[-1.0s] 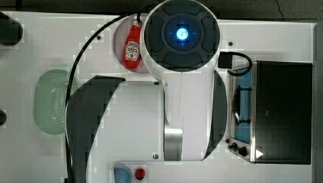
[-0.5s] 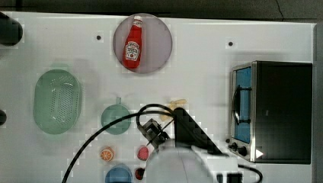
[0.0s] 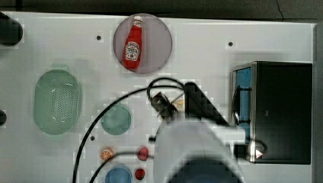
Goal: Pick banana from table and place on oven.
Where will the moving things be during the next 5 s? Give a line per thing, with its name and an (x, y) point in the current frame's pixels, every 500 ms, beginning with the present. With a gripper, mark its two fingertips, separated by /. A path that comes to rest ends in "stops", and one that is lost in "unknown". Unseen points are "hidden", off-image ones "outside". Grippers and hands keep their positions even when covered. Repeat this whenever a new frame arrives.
peeled yellow banana: (172, 109) hidden hidden hidden hidden hidden hidden (188, 90) (210, 81) hidden hidden
gripper: (188, 132)/(166, 104) (180, 119)/(164, 98) (176, 111)/(161, 94) (173, 117)/(159, 102) (171, 117)/(163, 107) (172, 110)/(167, 104) (172, 106)/(166, 99) (181, 110)/(173, 100) (219, 95)/(211, 84) (283, 109)/(275, 101) (313, 138)/(301, 125)

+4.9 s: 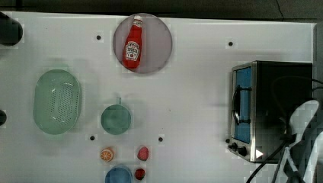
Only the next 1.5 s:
gripper: (307, 136)/(297, 125) (318, 133)/(296, 111) (301, 114)/(277, 93) (244, 123)/(220, 93)

